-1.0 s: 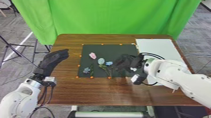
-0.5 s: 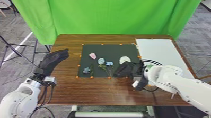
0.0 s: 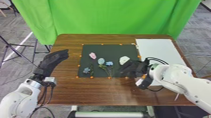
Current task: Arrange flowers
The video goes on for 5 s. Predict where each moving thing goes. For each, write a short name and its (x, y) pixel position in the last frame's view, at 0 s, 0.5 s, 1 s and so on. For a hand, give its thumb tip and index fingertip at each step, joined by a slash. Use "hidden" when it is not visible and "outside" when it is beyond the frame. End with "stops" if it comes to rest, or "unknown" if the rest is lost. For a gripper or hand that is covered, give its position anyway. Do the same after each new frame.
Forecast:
left robot hand: (67, 55)/(68, 50) (66, 55)/(67, 50) (65, 55)/(66, 50) (65, 59)/(66, 54) (66, 64)/(67, 59) (66, 62)/(65, 57) (61, 60)/(58, 62) (57, 59)/(54, 67) (60, 60)/(56, 67) (60, 60)/(56, 69) (62, 60)/(58, 68)
right robot hand: (120, 73)/(118, 69) (145, 47)/(146, 41) (163, 31)/(166, 25) (157, 48)/(159, 42) (156, 54)/(157, 49) (148, 59)/(150, 54) (155, 60)/(159, 50) (169, 59)/(169, 59) (165, 61)/(166, 67) (161, 63)/(160, 68) (161, 64)/(159, 69)

